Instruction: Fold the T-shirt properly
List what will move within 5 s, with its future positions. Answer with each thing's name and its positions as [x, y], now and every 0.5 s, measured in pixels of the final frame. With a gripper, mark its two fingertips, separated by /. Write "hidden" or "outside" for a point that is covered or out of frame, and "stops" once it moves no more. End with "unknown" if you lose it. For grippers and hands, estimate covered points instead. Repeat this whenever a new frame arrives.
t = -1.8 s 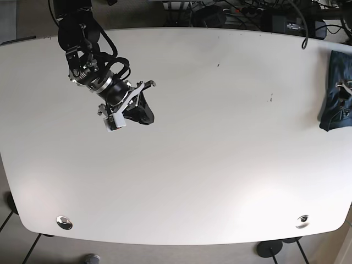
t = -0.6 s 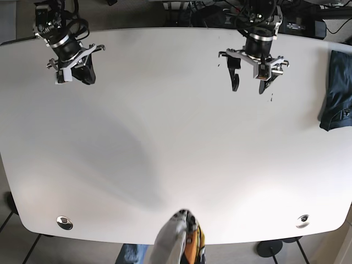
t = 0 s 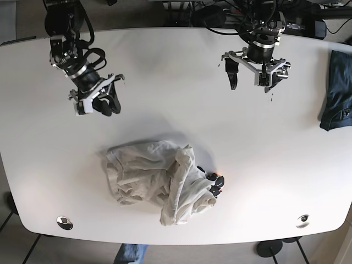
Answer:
white printed T-shirt: [164, 180] [164, 180] [164, 180] [169, 183] [180, 192] [185, 199] [180, 203] [179, 203] [178, 202] [199, 202] [188, 209]
robot's left gripper: [267, 91]/[238, 88] [268, 91]/[238, 88] [264, 88]/[238, 85] [264, 88]/[238, 86] [232, 102]/[205, 97] [188, 128]/[162, 117] [203, 137]/[173, 132] [207, 162]/[179, 163] [193, 168]/[191, 168] [277, 210]/[274, 210] [312, 234]/[300, 235]
robot's right gripper: [115, 112]/[109, 113] [173, 170]/[151, 180] [182, 198]/[159, 204] [188, 199]/[186, 199] [235, 259]/[233, 261] outside outside outside outside outside outside

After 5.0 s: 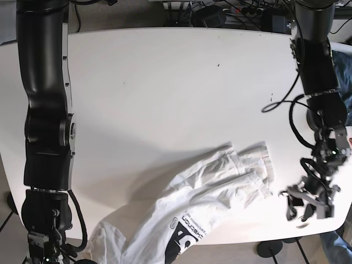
white printed T-shirt: [188, 209] [181, 202] [182, 201] [182, 201] [178, 203] [178, 179] [184, 117] [184, 112] [184, 112] [184, 112] [194, 166]
folded dark blue garment: [339, 92] [342, 156] hidden hidden hidden hidden hidden hidden hidden hidden hidden
robot's left gripper: [312, 234]/[300, 235] [259, 166]/[236, 164] [263, 165]/[242, 163] [279, 181]/[278, 181] [349, 247]/[348, 247] [314, 139]/[313, 139] [324, 93]/[323, 93] [325, 92]/[324, 92] [326, 96]/[325, 96] [324, 97]/[323, 97] [328, 123]/[327, 122]
robot's right gripper: outside outside outside outside outside [68, 193]/[66, 193] [54, 117]/[52, 116] [69, 117]/[50, 113] [108, 177]/[86, 176] [142, 158]/[121, 162] [113, 181]/[111, 181]

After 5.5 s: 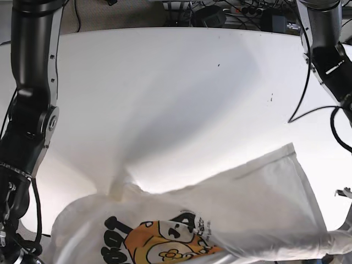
white printed T-shirt: [203, 220] [191, 178] [179, 135] [181, 113] [173, 104] [173, 104] [173, 104] [181, 125] [189, 146] [195, 174] [193, 235]
robot's left gripper: outside [343, 174]/[342, 174] [326, 102]/[325, 102] [332, 74]/[331, 74] [345, 89]/[331, 91] [302, 113]/[289, 113] [278, 116]/[277, 116] [280, 116]/[279, 116] [292, 120]/[291, 120] [317, 220]/[316, 220] outside
robot's right gripper: outside [53, 214]/[51, 214] [67, 106]/[66, 106] [73, 83]/[71, 84] [80, 85]/[62, 87] [84, 91]/[66, 93] [70, 125]/[52, 125] [88, 148]/[73, 147] [94, 148]/[93, 148] [74, 234]/[73, 234] outside

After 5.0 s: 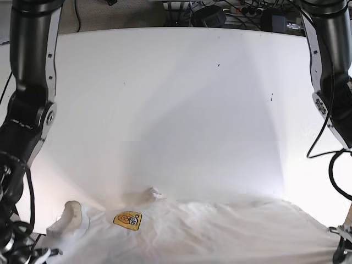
white printed T-shirt: [193, 235] [196, 196] [199, 156] [201, 139] [202, 138] [202, 137] [201, 136] [199, 136] [199, 136] [199, 136] [198, 128]
robot's left gripper: outside [326, 123]/[325, 123] [326, 100]/[325, 100] [327, 117]/[326, 117] [327, 116]/[326, 116] [328, 116]/[327, 116] [330, 117]/[329, 117] [335, 115]/[325, 116] [348, 109]/[332, 110] [321, 101]/[316, 101] [325, 88]/[324, 88]
robot's right gripper: outside [79, 126]/[78, 127] [79, 92]/[78, 92] [86, 108]/[76, 110] [127, 87]/[106, 96] [116, 86]/[115, 86] [91, 101]/[90, 102] [100, 117]/[99, 117] [94, 85]/[71, 90] [112, 82]/[97, 85] [85, 81]/[83, 82]

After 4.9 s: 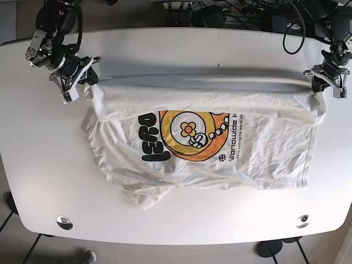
white printed T-shirt: [199, 134] [191, 108] [191, 101] [190, 96] [190, 95] [190, 95] [190, 94] [190, 93] [189, 91] [187, 82] [185, 74]
robot's left gripper: [320, 94]/[319, 94] [324, 64]/[323, 64] [334, 63]/[322, 62] [331, 76]/[319, 75] [329, 86]/[317, 86] [337, 97]/[324, 97] [327, 125]/[317, 127] [305, 148]/[289, 149] [294, 154]/[294, 154] [317, 134]/[316, 134] [318, 83]/[317, 83]
robot's right gripper: [91, 83]/[89, 84] [76, 58]/[74, 58] [68, 51]/[43, 57] [91, 82]/[66, 90] [89, 110]/[66, 112] [100, 149]/[80, 148] [110, 141]/[108, 141] [110, 142]/[109, 142] [107, 149]/[106, 149] [86, 146]/[84, 146] [87, 90]/[85, 91]

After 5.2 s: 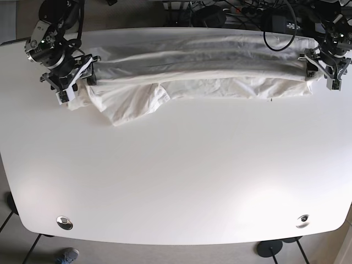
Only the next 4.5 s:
white printed T-shirt: [184, 70] [184, 70] [184, 70] [184, 69] [184, 68] [186, 79] [189, 97] [188, 101] [190, 101] [193, 102]
robot's left gripper: [327, 81]/[312, 80] [318, 92]/[303, 90] [308, 76]/[297, 75] [308, 76]/[297, 75] [313, 78]/[302, 77] [305, 72]/[294, 71] [303, 98]/[293, 98] [319, 100]/[302, 102] [300, 99]/[291, 101] [271, 112]/[268, 111]
robot's right gripper: [92, 85]/[76, 90] [112, 117]/[92, 125] [127, 111]/[123, 113] [95, 94]/[93, 95] [75, 79]/[53, 79] [104, 68]/[100, 69] [103, 101]/[99, 102] [100, 101]/[96, 102] [105, 101]/[101, 102] [107, 101]/[103, 101]

